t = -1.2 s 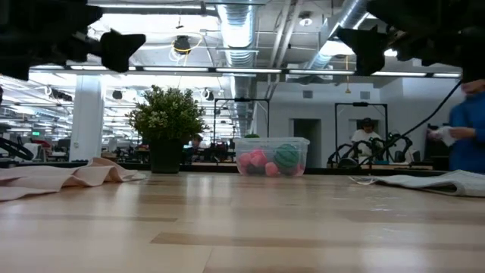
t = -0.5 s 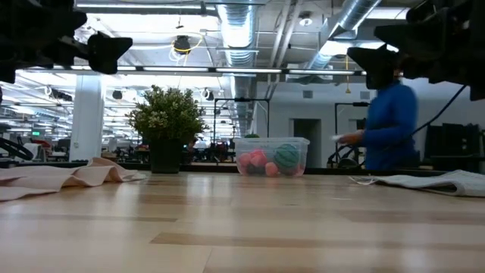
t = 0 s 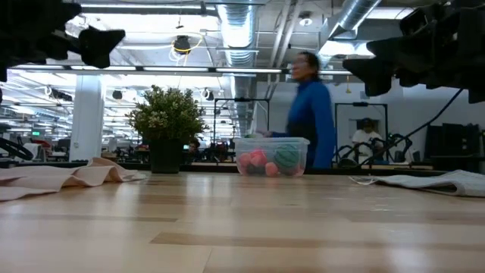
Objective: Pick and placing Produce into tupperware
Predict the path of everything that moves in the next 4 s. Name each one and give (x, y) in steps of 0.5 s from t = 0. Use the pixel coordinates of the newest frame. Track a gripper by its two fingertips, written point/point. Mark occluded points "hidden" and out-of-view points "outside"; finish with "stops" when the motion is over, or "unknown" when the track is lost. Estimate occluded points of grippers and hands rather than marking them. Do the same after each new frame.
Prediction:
robot's left gripper: (125, 37)/(85, 16) (121, 49)/(76, 29) (127, 59)/(91, 41) stops
robot's right gripper: (366, 48)/(342, 65) (368, 90)/(346, 108) (377, 119)/(354, 132) stops

